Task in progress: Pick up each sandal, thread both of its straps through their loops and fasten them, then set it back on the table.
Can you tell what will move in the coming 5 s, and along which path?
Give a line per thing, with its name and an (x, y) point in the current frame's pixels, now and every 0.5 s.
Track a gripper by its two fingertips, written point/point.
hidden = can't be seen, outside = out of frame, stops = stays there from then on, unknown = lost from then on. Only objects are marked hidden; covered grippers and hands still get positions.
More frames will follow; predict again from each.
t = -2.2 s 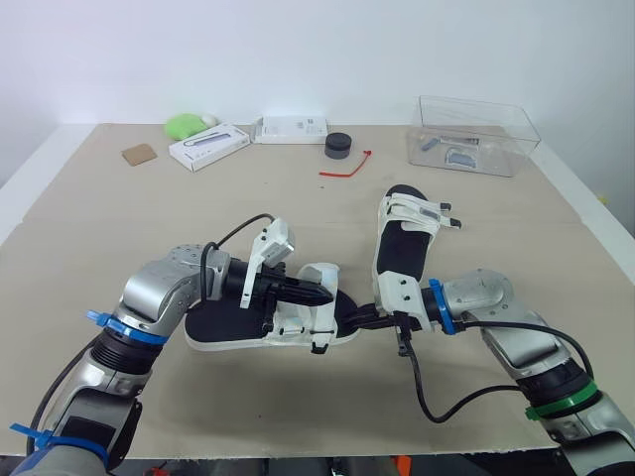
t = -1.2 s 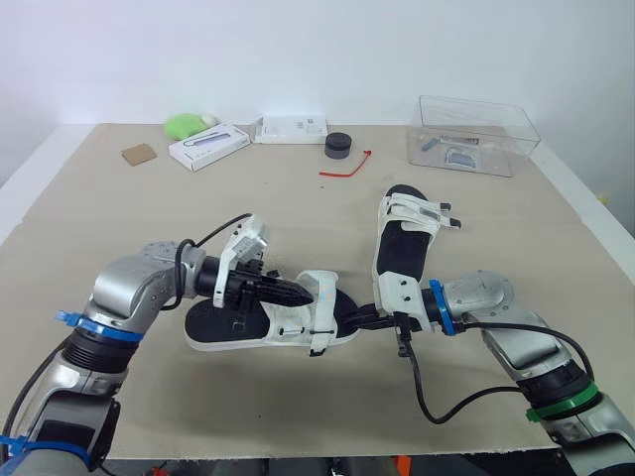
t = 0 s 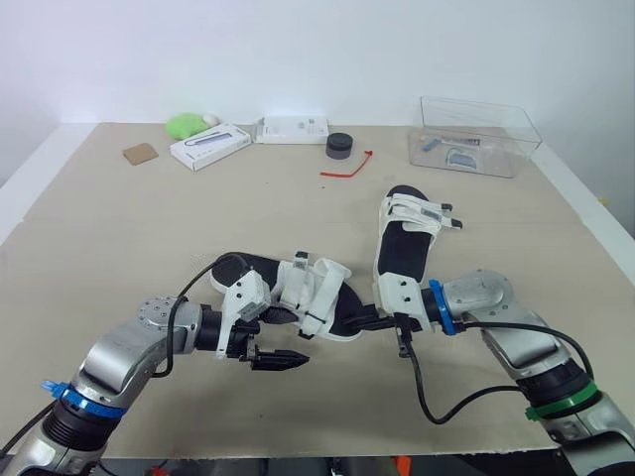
left gripper: (300, 318)/(310, 359) (309, 323)/(317, 354) (317, 347)/(317, 352) (295, 384)/(291, 396) (276, 356)/(260, 394) (292, 352)/(267, 390) (323, 360)/(296, 384) (335, 363)/(318, 376) (333, 337)/(330, 342) (330, 300)/(329, 305) (326, 287)/(326, 291)

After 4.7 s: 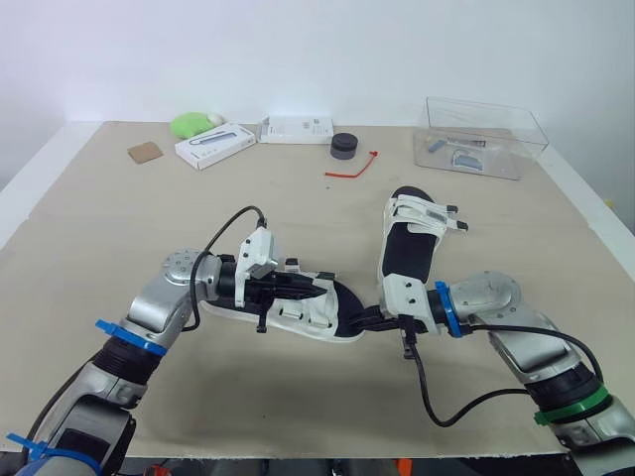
left gripper: (326, 289)/(326, 293) (326, 286)/(326, 290) (325, 284)/(325, 288) (325, 258)/(325, 265) (331, 246)/(332, 256) (335, 264)/(335, 272) (323, 261)/(323, 267) (293, 251)/(294, 272) (259, 240)/(262, 280) (271, 251)/(264, 297) (297, 260)/(286, 286)
right gripper: (347, 320)/(350, 326) (348, 320)/(351, 326) (348, 320)/(351, 326) (348, 320)/(351, 326) (348, 320)/(351, 326) (348, 320)/(351, 326) (347, 319)/(349, 325) (363, 291)/(361, 312) (383, 256)/(375, 295) (387, 243)/(380, 291) (389, 244)/(381, 293)

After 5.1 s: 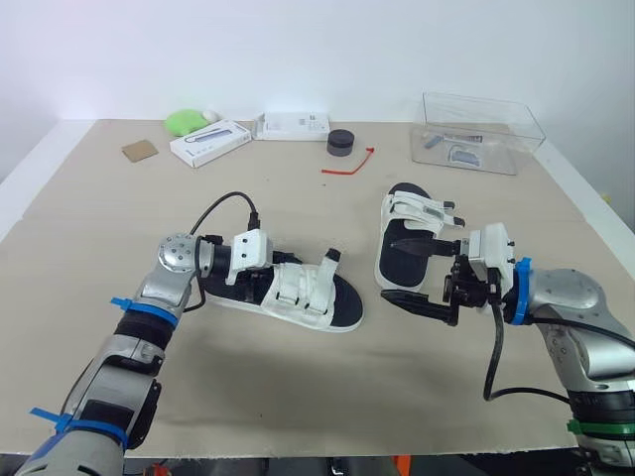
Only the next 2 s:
black and white strap sandal: (283, 293) (250, 255) (216, 217) (229, 224) (233, 223)
left gripper: (303, 262)/(291, 283) (261, 226)/(257, 239) (220, 190)/(224, 195) (230, 201)/(240, 208) (214, 220)/(238, 255)
right gripper: (390, 244)/(381, 294) (385, 235)/(373, 282) (380, 226)/(365, 271) (381, 226)/(365, 271) (399, 237)/(385, 281)

